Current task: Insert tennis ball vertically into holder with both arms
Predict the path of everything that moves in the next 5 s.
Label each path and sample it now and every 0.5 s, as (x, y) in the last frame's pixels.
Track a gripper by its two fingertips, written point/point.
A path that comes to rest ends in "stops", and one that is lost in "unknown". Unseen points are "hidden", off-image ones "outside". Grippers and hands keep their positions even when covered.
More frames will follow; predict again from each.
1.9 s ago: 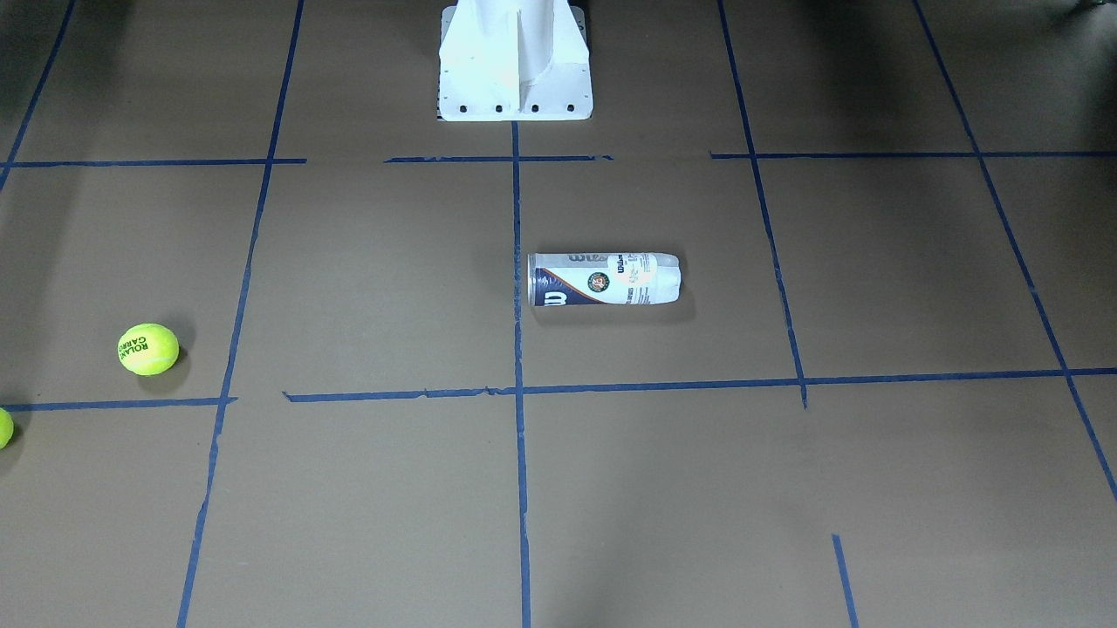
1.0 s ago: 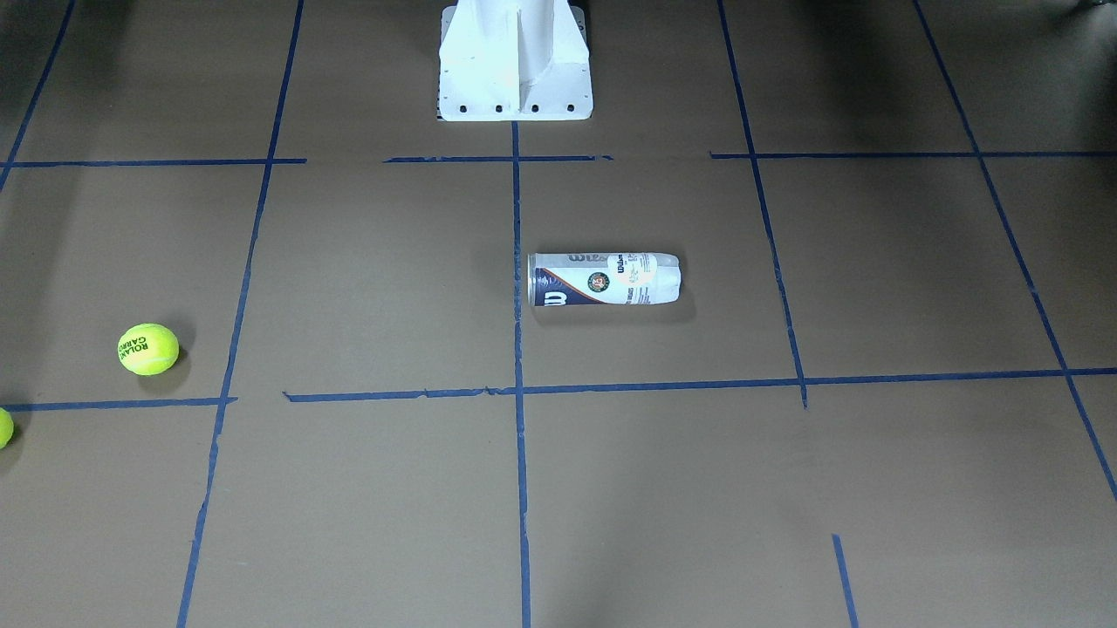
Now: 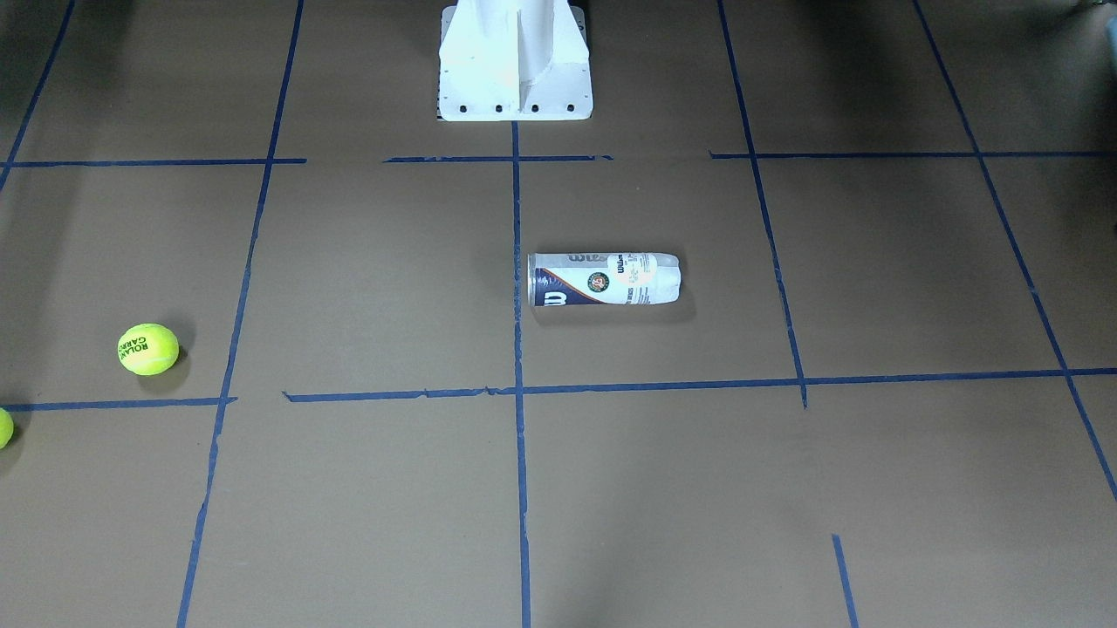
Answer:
robot's left gripper: outside/(1096, 244) (964, 305)/(895, 261) (707, 267)/(665, 206) (587, 246)/(566, 182) (569, 272)/(558, 212) (559, 272)/(551, 217) (562, 286)/(553, 232) (558, 291)/(549, 240) (544, 309)/(536, 258) stops

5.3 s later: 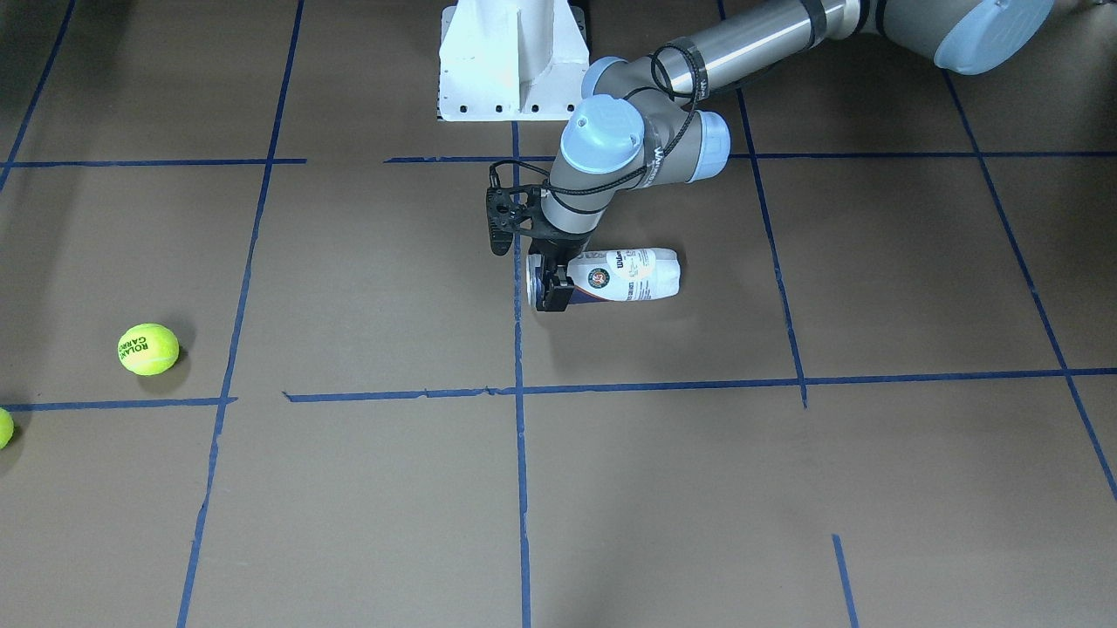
white and blue tennis ball can: (604, 277) (604, 278) (604, 279) (604, 279) (605, 279) (603, 277) (581, 264) (546, 243) (511, 222) (494, 208) (495, 203)
robot's left gripper: (545, 308)/(538, 258) (546, 309)/(539, 262) (546, 311)/(539, 266) (546, 310)/(540, 269) (550, 311)/(543, 274) (549, 309)/(542, 273) (536, 298)/(529, 264) (505, 270)/(496, 234) (461, 249)/(445, 209) (442, 223)/(422, 180) (461, 217)/(440, 173)

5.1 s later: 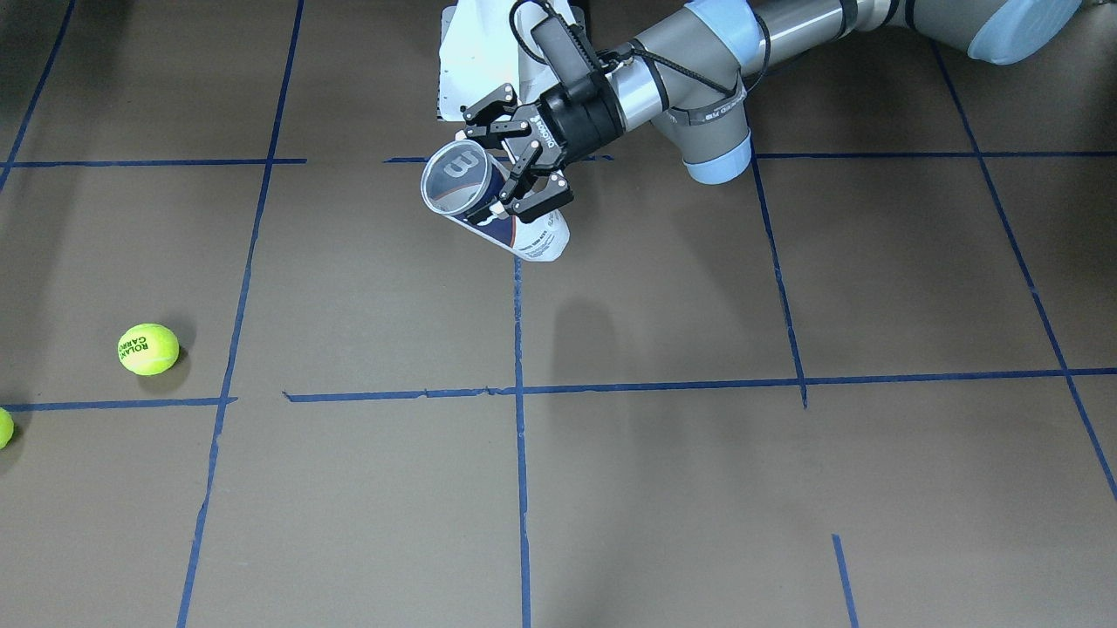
white and blue tennis ball can: (496, 202) (514, 208) (516, 218) (518, 228) (511, 232) (502, 233) (501, 238) (502, 247) (503, 256) stops
robot's left gripper: (466, 219)/(444, 175) (497, 225)/(474, 184) (508, 241)/(482, 201) (507, 242)/(480, 203) (512, 252)/(482, 212) (496, 248)/(467, 206) (495, 255)/(467, 214) (494, 267)/(467, 226) (504, 273)/(474, 228) stops

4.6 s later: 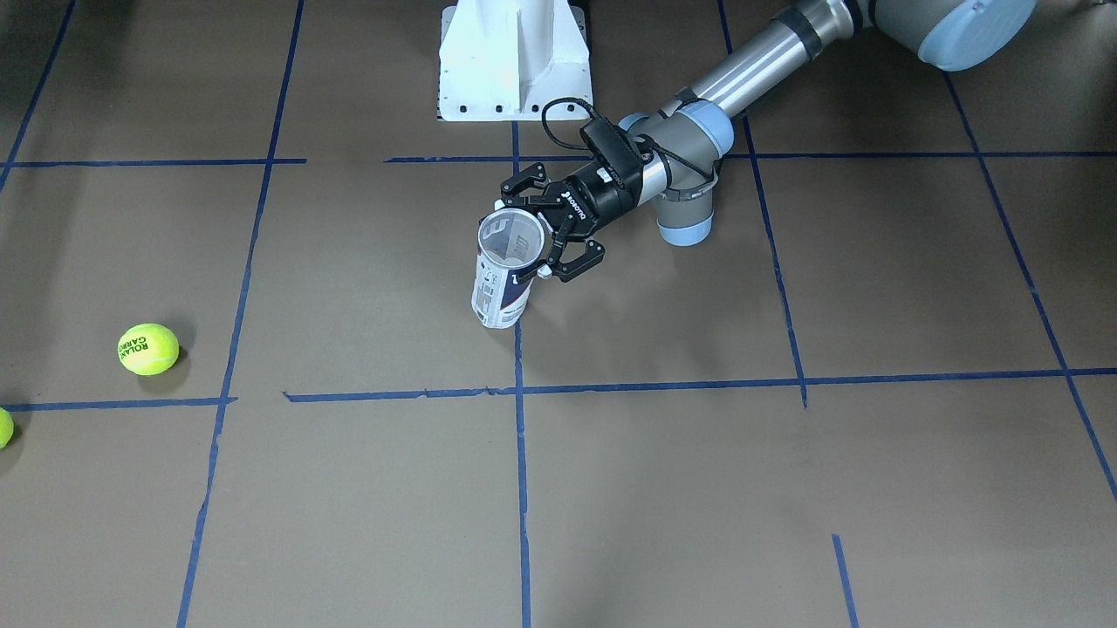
robot's right gripper: outside outside outside outside outside outside outside outside outside (89, 297)/(8, 315) (152, 314)/(79, 333)

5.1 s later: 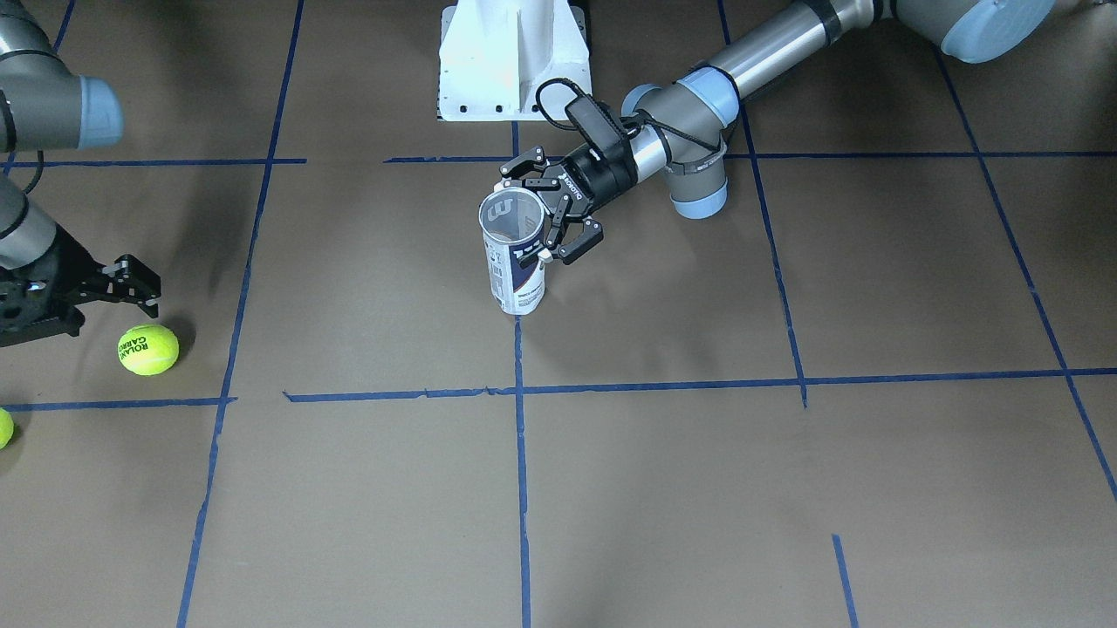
yellow tennis ball: (148, 349) (148, 349) (148, 349) (163, 337) (214, 295) (266, 254) (351, 207) (422, 184) (461, 186) (499, 188) (508, 212)
robot's right gripper: (161, 313)/(90, 333) (185, 322)/(115, 342) (195, 342)/(127, 361) (200, 342)/(139, 359) (215, 336)/(165, 351) (274, 273)/(220, 285) (404, 208)/(349, 213) (468, 177)/(412, 180) (520, 188)/(463, 189) (539, 191)/(483, 191) (543, 190)/(486, 190)

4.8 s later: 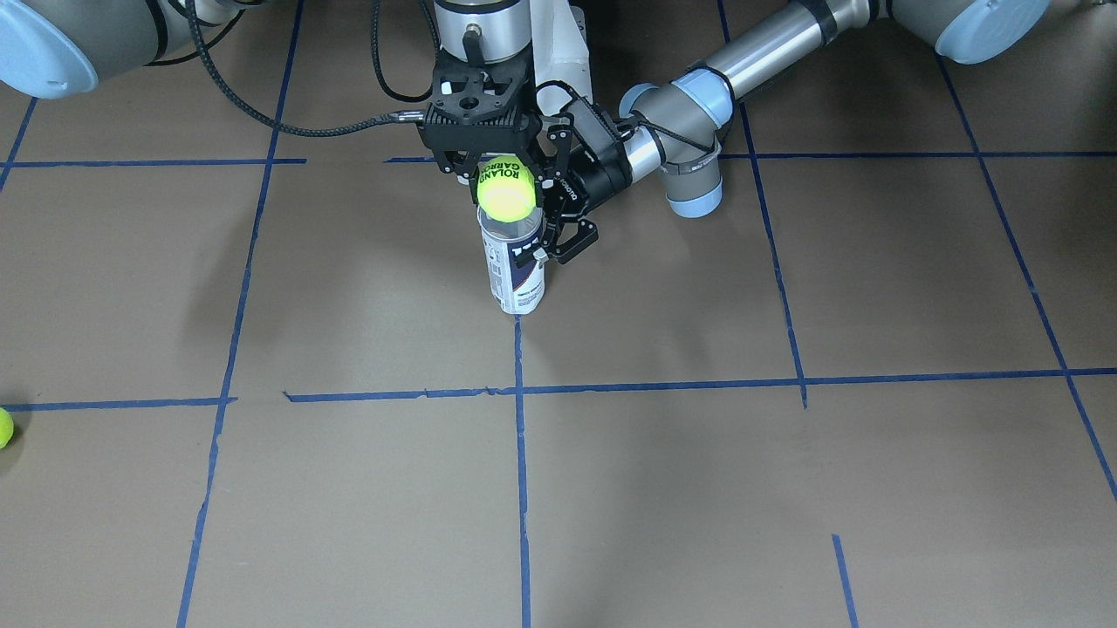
yellow tennis ball: (506, 188) (510, 236) (515, 284) stops
robot's right gripper: (542, 191)/(487, 190) (551, 185)/(478, 184) (555, 181)/(478, 181) (544, 184)/(465, 187) (451, 221)/(366, 230) (296, 272)/(204, 291) (120, 308)/(19, 338) (18, 398)/outside outside (21, 415)/outside (27, 407)/outside

